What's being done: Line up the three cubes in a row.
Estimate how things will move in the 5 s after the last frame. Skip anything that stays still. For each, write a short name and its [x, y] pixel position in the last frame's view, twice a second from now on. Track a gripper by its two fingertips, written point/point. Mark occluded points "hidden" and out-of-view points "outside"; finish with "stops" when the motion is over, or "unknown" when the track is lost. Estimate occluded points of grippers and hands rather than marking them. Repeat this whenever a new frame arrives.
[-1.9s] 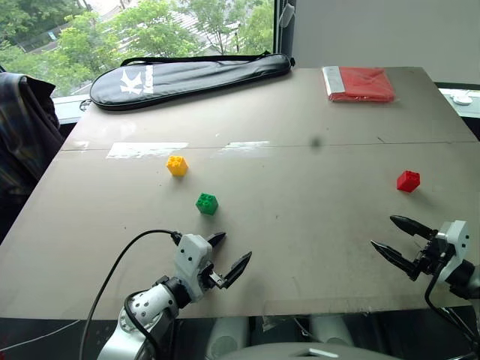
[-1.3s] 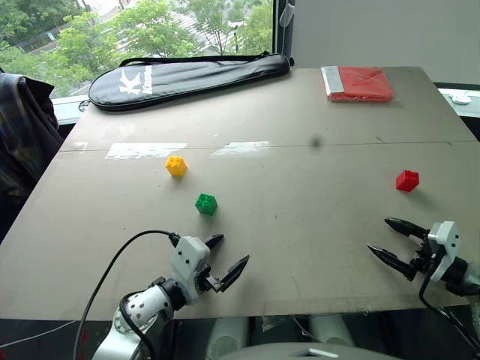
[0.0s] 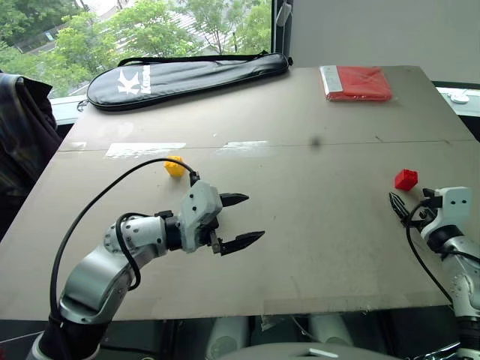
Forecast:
red cube: [407, 180] [406, 178] [359, 195] [343, 207] [342, 210] [344, 211] [345, 209] [346, 208] stops
left gripper: [249, 197]/[265, 232] [264, 187]/[276, 223] [262, 194]/[273, 230] [261, 202]/[270, 241] [263, 205]/[271, 246] [264, 206]/[271, 247] [267, 203]/[273, 245] [269, 204]/[274, 245] [251, 194]/[264, 231] [228, 183]/[251, 213] [195, 187]/[227, 203]
right gripper: [423, 189]/[389, 192] [415, 174]/[392, 173] [354, 189]/[345, 201] [331, 202]/[332, 218] [328, 201]/[333, 223] [331, 193]/[335, 223] [334, 189]/[339, 220] [344, 188]/[346, 218] [355, 185]/[356, 216] [367, 181]/[367, 215] [377, 186]/[379, 224]

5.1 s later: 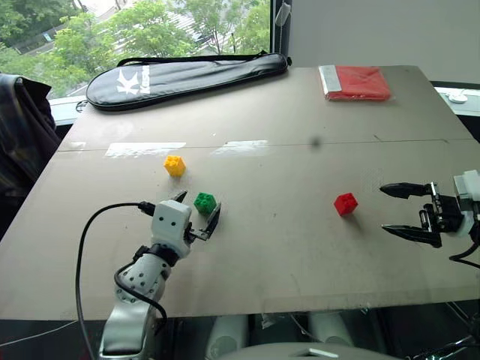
green cube: [205, 204] [206, 203] [229, 195] [273, 202] [317, 209] stops
yellow cube: [175, 166] [175, 166] [175, 166] [175, 166] [175, 166] [175, 166] [175, 166] [175, 166] [175, 166] [188, 171] [221, 183]
left gripper: [187, 191]/[221, 202] [197, 199]/[224, 205] [223, 192]/[241, 199] [270, 198]/[282, 208] [318, 204]/[323, 218] [320, 202]/[325, 218] [317, 196]/[323, 226] [272, 192]/[280, 224] [191, 169]/[218, 184] [178, 166]/[203, 174] [219, 178]/[235, 189]
right gripper: [379, 188]/[381, 227] [377, 189]/[379, 228] [379, 193]/[381, 232] [391, 200]/[389, 239] [403, 208]/[397, 246] [403, 206]/[396, 245] [401, 206]/[394, 245] [395, 194]/[388, 232] [381, 178]/[374, 214] [377, 174]/[370, 209] [385, 180]/[377, 215]

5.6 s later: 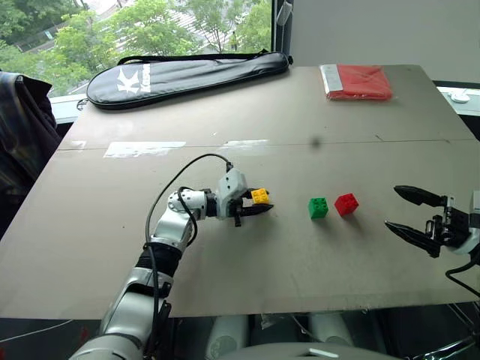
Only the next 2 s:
yellow cube: [260, 198] [293, 209] [298, 208] stops
left gripper: [269, 192]/[274, 205] [304, 206]/[305, 221] [308, 203]/[309, 221] [300, 199]/[303, 227] [278, 199]/[284, 227]
right gripper: [394, 187]/[385, 222] [402, 200]/[391, 235] [403, 201]/[391, 237] [402, 200]/[391, 236] [397, 200]/[387, 236]

